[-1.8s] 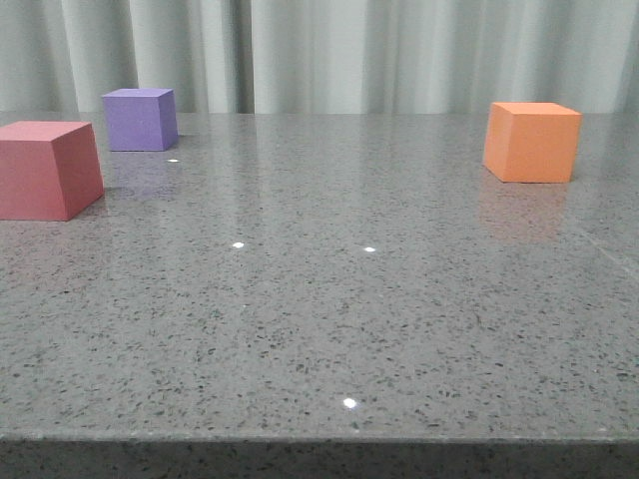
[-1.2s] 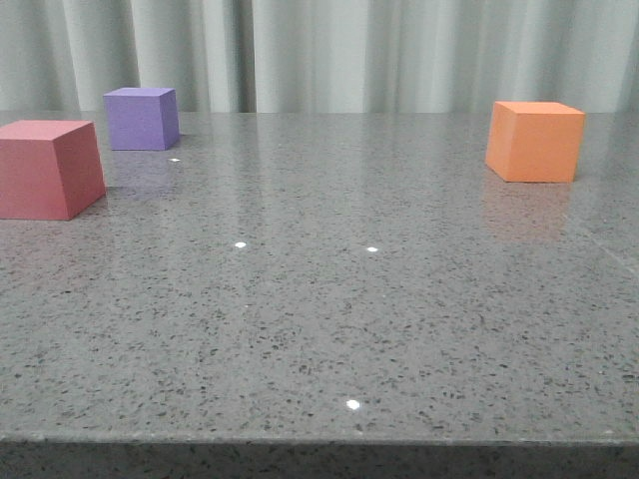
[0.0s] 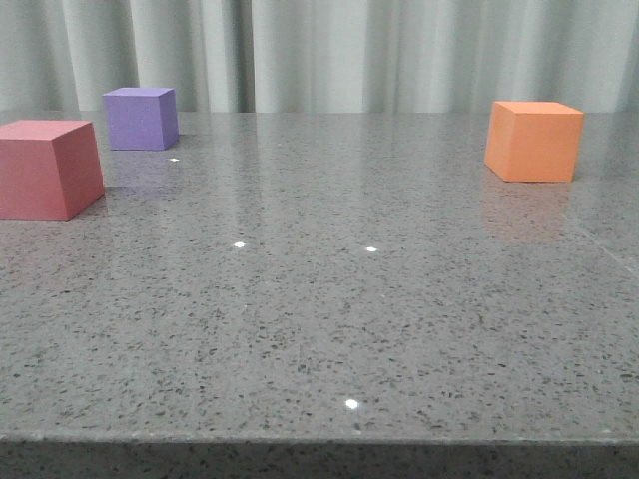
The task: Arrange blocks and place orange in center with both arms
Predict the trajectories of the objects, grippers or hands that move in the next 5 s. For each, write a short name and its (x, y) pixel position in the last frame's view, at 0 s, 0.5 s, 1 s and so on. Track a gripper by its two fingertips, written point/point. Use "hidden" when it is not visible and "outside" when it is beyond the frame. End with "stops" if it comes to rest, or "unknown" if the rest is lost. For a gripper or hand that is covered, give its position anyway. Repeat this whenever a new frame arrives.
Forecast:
orange block: (532, 142) (532, 142) (532, 142) (532, 142) (494, 98) (321, 108) (285, 134) (280, 139) stops
right gripper: outside (552, 41)/(637, 50) (499, 70)/(588, 77) (491, 133)/(578, 134) (456, 89)/(535, 86) (284, 102)/(353, 108) (250, 129)/(318, 137) (237, 84)/(326, 97) outside outside outside

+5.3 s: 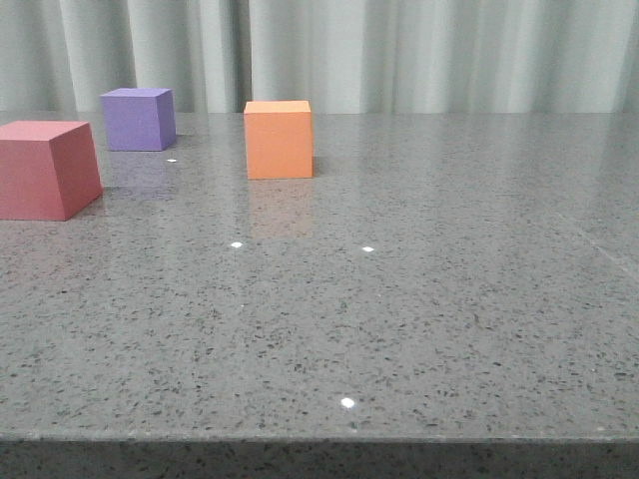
orange block: (280, 139) (280, 139) (280, 139) (280, 139) (280, 139) (280, 139) (280, 139) (280, 139) (280, 139) (277, 128) (263, 72)
left gripper: outside outside outside outside outside outside outside (201, 48)/(307, 37) (226, 95)/(322, 97) (229, 125)/(318, 131) (226, 63)/(301, 73)

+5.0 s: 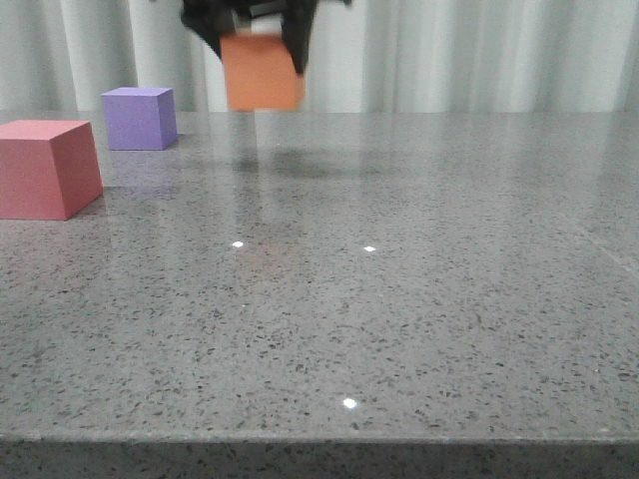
orange block: (263, 72) (134, 35) (75, 69) (97, 122) (100, 138) stops
left gripper: (226, 63)/(301, 73) (98, 29)/(174, 37) (38, 62)/(115, 74) (62, 114)/(134, 126) (55, 128)/(153, 143) outside outside outside outside outside outside

